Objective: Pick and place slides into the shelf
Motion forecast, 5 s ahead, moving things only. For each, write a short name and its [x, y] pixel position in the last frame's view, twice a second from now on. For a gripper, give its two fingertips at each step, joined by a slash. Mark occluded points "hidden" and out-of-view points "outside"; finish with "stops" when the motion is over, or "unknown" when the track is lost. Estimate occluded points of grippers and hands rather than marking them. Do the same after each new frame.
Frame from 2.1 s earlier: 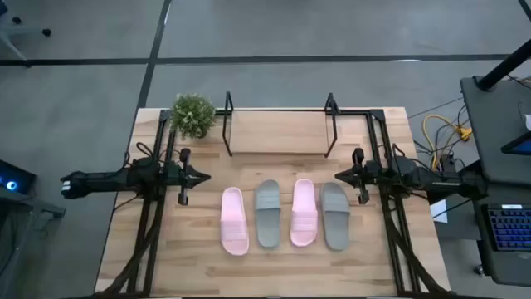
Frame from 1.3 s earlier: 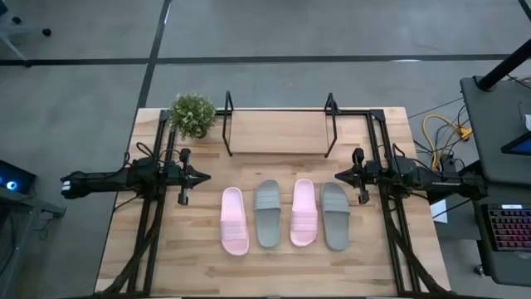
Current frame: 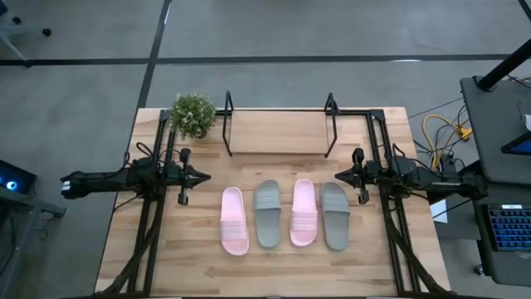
robot's left gripper: [210, 178]/[210, 178] [210, 178]/[210, 178] [209, 177]/[209, 177] [208, 170]/[208, 170] [205, 154]/[204, 156] [201, 144]/[199, 148] [203, 145]/[202, 149] stops
robot's right gripper: [334, 176]/[334, 176] [334, 176]/[334, 175] [335, 175]/[335, 175] [336, 164]/[336, 164] [349, 164]/[344, 162] [356, 151]/[352, 148] [339, 167]/[339, 164] [337, 192]/[337, 188] [339, 210]/[340, 203] [337, 221]/[338, 215] [333, 214]/[334, 209]

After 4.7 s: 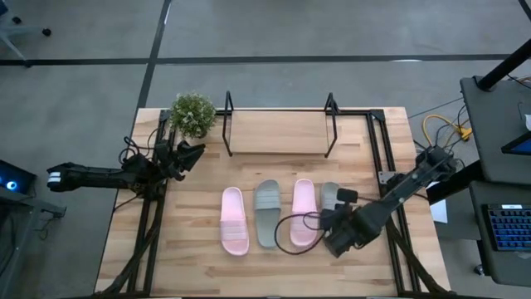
grey slide sandal: [335, 216] [335, 216] [335, 216] [335, 216] [335, 216] [334, 215] [332, 214] [329, 212] [314, 198] [309, 165] [305, 140]
robot's right gripper: [333, 219]/[334, 214] [333, 217]/[336, 210] [325, 226]/[329, 213] [331, 218]/[334, 207] [336, 211]/[339, 201] [332, 206]/[336, 197] [337, 203]/[337, 202] [337, 198]/[337, 198] [317, 180]/[318, 180] [313, 146]/[313, 146] [306, 118]/[306, 118]

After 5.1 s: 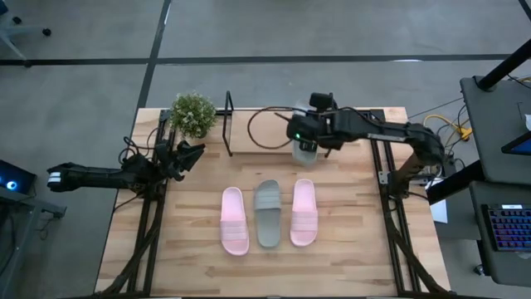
grey slide sandal: [304, 135] [304, 122] [305, 123] [308, 125] [310, 127] [312, 128] stops
robot's right gripper: [307, 115]/[307, 115] [302, 107]/[303, 107] [304, 109]/[304, 109] [305, 111]/[305, 111] [308, 114]/[308, 113] [309, 116]/[309, 116] [312, 119]/[312, 117] [315, 124]/[316, 116] [313, 120]/[316, 112] [301, 135]/[304, 127] [296, 162]/[297, 156]

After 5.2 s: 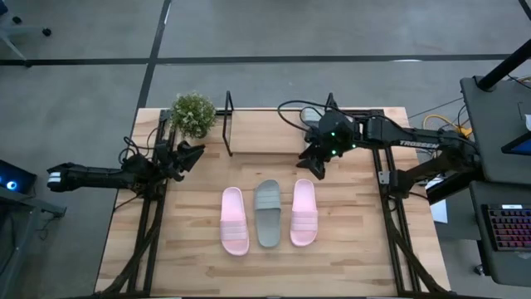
robot's left gripper: [205, 147]/[204, 151] [204, 148]/[202, 153] [217, 146]/[215, 153] [230, 150]/[228, 157] [253, 166]/[253, 173] [262, 173]/[263, 182] [271, 200]/[271, 210] [272, 211]/[272, 219] [270, 206]/[271, 213] [269, 202]/[270, 209] [269, 199]/[270, 204]
robot's right gripper: [296, 166]/[298, 160] [289, 174]/[289, 168] [291, 170]/[292, 164] [310, 162]/[310, 162] [309, 166]/[309, 166] [314, 160]/[314, 160] stops

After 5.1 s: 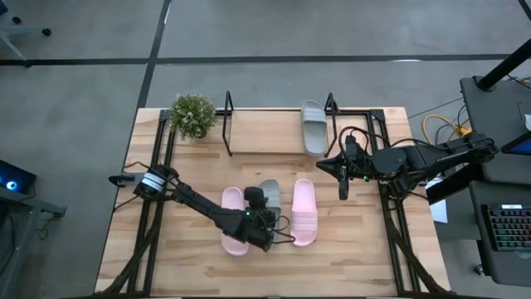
grey slide sandal: [267, 213] [271, 206] [276, 192] [285, 166] [290, 139] [290, 121] [290, 120] [290, 123] [291, 126] stops
robot's left gripper: [269, 200]/[270, 202] [271, 198]/[271, 198] [278, 178]/[278, 178] [283, 147]/[283, 147] [289, 122]/[289, 122] [285, 105]/[285, 105] [287, 105]/[287, 105] [290, 110]/[290, 110] [289, 107]/[289, 107] [288, 113]/[288, 113] [291, 116]/[291, 116]
robot's right gripper: [316, 164]/[316, 164] [317, 164]/[317, 163] [324, 159]/[324, 158] [328, 156]/[328, 156] [330, 155]/[330, 155] stops

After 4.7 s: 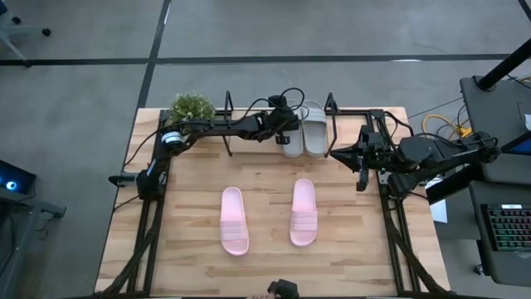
robot's left gripper: [290, 112]/[290, 112] [293, 115]/[293, 115] [294, 114]/[294, 114] [296, 110]/[296, 117] [295, 110]/[297, 120] [300, 111]/[303, 121] [297, 110]/[302, 122] [302, 142]/[302, 154] [280, 139]/[280, 144] [255, 131]/[255, 131] [219, 135]/[219, 135]

